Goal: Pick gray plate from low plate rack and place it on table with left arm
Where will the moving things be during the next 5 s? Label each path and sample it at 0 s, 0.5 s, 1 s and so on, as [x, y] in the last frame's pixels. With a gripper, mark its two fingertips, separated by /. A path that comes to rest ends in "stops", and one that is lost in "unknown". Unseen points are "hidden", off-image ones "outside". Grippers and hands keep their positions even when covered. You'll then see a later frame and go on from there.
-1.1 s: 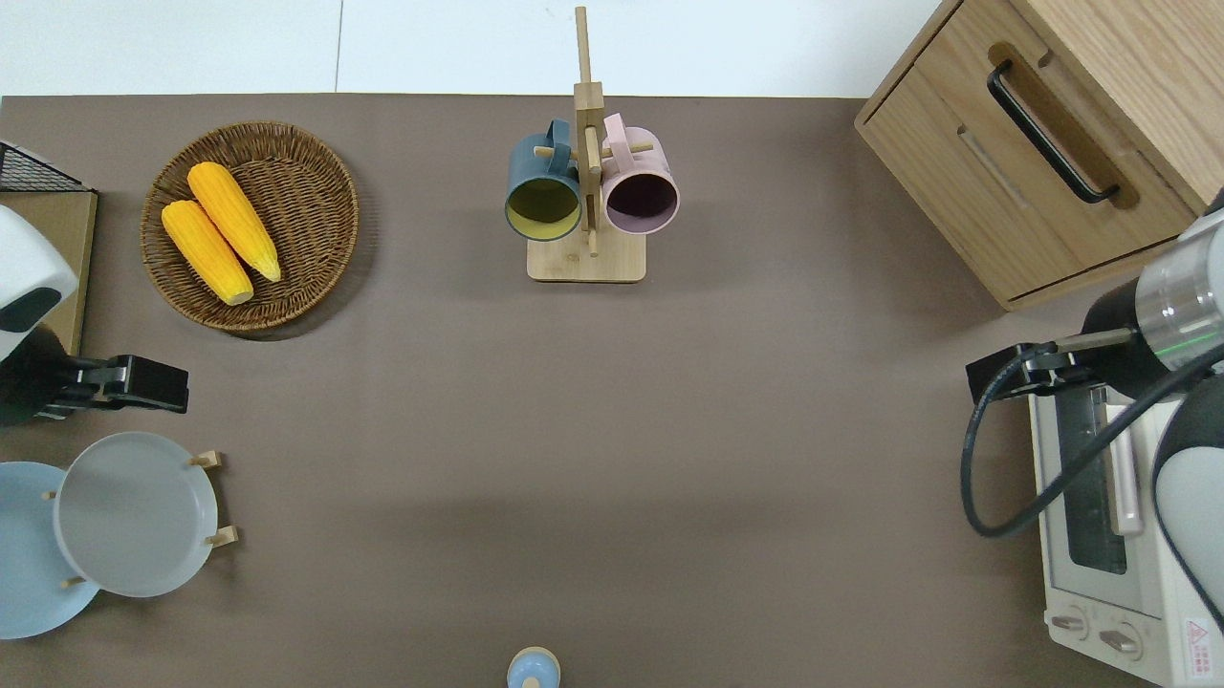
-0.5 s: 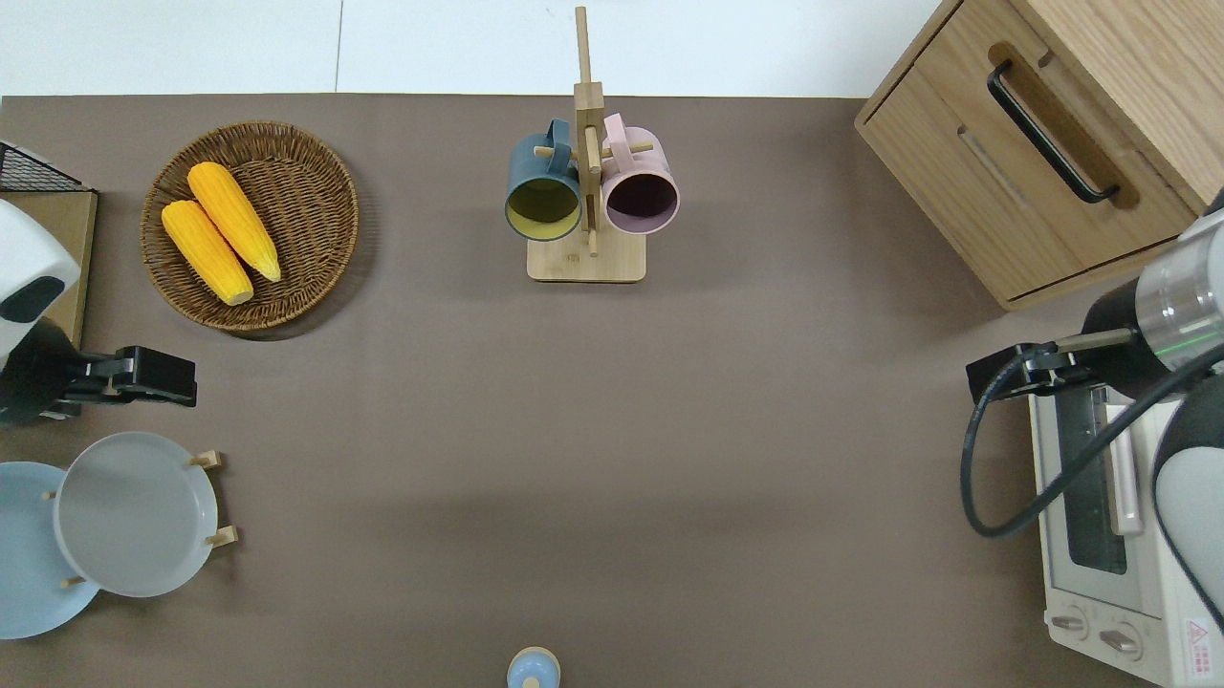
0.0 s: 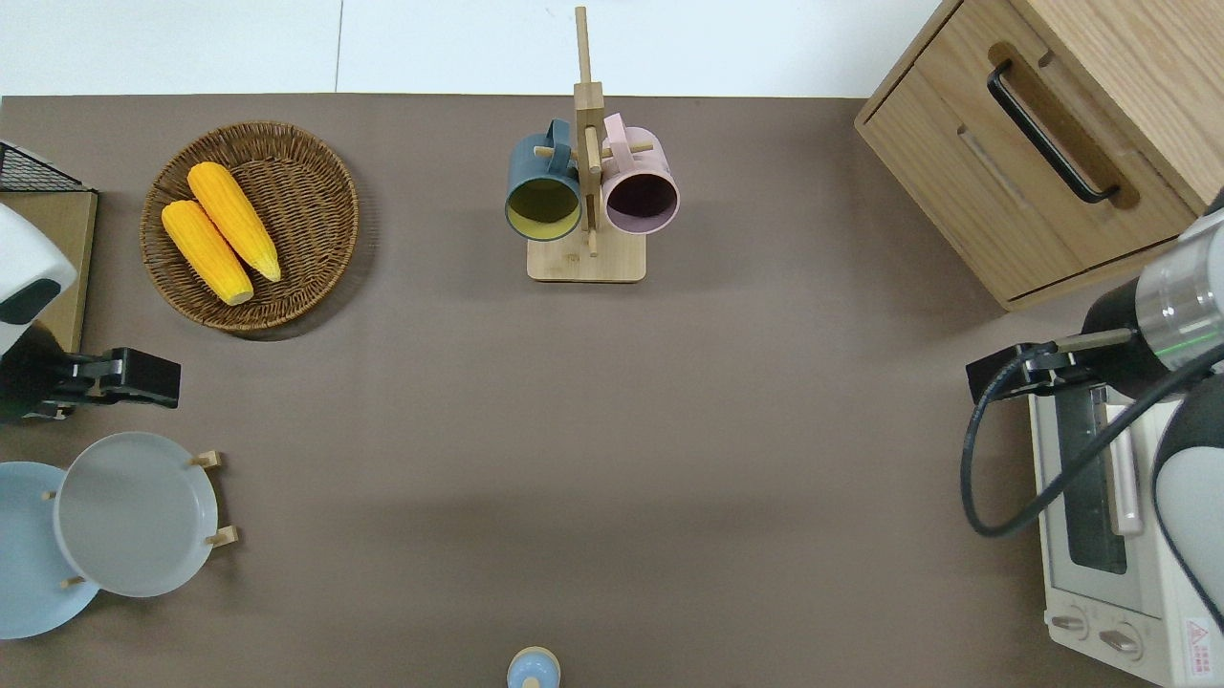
gray plate: [136, 514] [136, 514] [136, 514] [136, 514] [136, 514] [136, 514] [135, 514] [134, 514] [133, 514] [111, 522] [79, 535]
left gripper: [180, 369]/[178, 403] [130, 410]/[119, 445] [111, 440]/[93, 473] [110, 454]/[96, 484] [107, 467]/[97, 497] [105, 481]/[99, 510] [101, 488]/[96, 517] [96, 490]/[91, 517] [92, 491]/[87, 518] [64, 498]/[58, 526] [23, 509]/[17, 539]

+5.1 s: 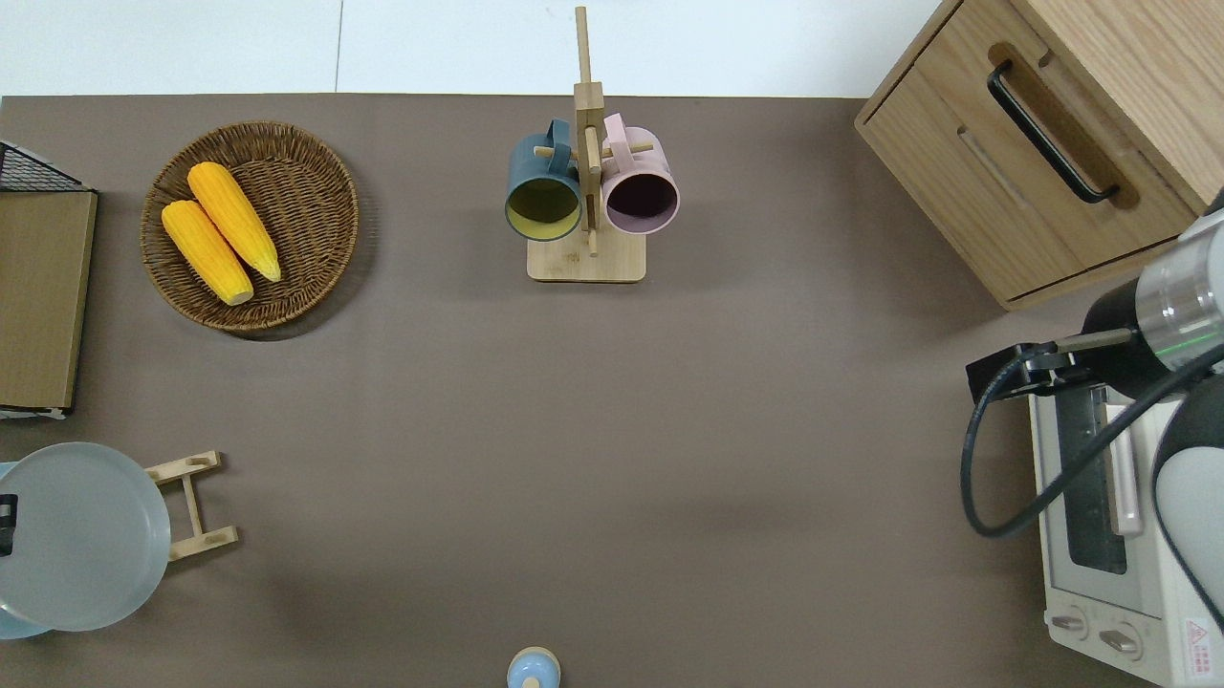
gray plate: [75, 537] [52, 542] [109, 524] [199, 501] [268, 484] [299, 481] [314, 482] [321, 482] [331, 484] stops
left gripper: [17, 510]/[12, 541] outside [34, 522]/[36, 541] [137, 494]/[139, 516] [214, 475]/[216, 497] [246, 472]/[249, 493] [266, 472]/[267, 493] [276, 471]/[276, 492] [289, 466]/[291, 487] [290, 445]/[292, 472] [266, 409]/[268, 438]

